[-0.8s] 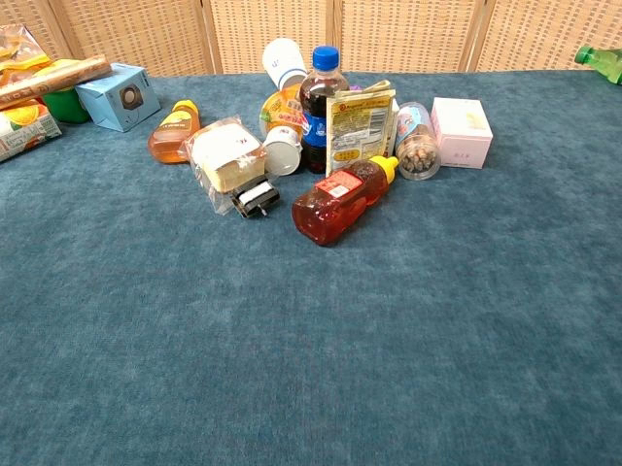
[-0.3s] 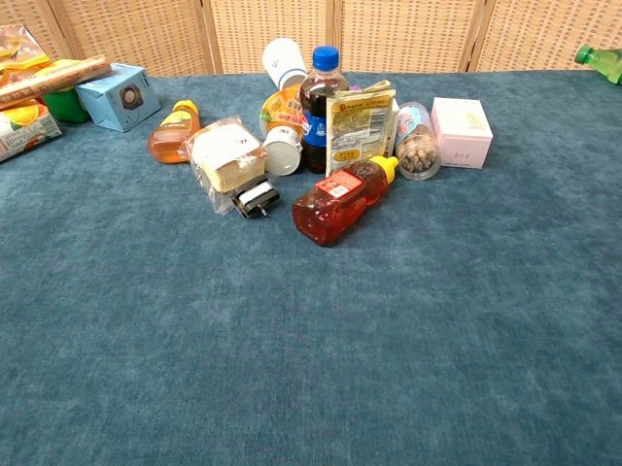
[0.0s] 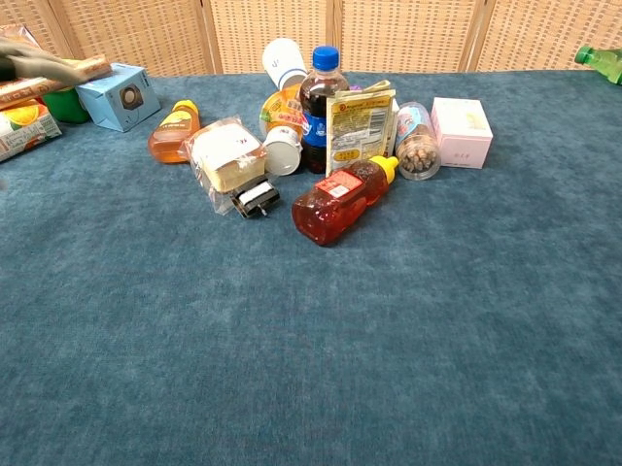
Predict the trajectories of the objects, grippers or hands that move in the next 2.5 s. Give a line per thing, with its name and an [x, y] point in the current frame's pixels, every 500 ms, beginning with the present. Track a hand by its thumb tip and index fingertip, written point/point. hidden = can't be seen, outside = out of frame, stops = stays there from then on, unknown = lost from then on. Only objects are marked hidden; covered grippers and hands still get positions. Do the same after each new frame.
bread in clear plastic bag: [227, 162] [227, 162] [227, 162] [227, 162] [215, 172] [189, 126]
small white bottle: [281, 151] [281, 151] [281, 151] [281, 151] [278, 152] [253, 154]
five-fingered robot hand: [2, 185]/[86, 79] [135, 184]/[216, 102] [191, 189]/[269, 118] [199, 193]/[273, 129] [208, 192]/[274, 134] [183, 148]/[225, 99]

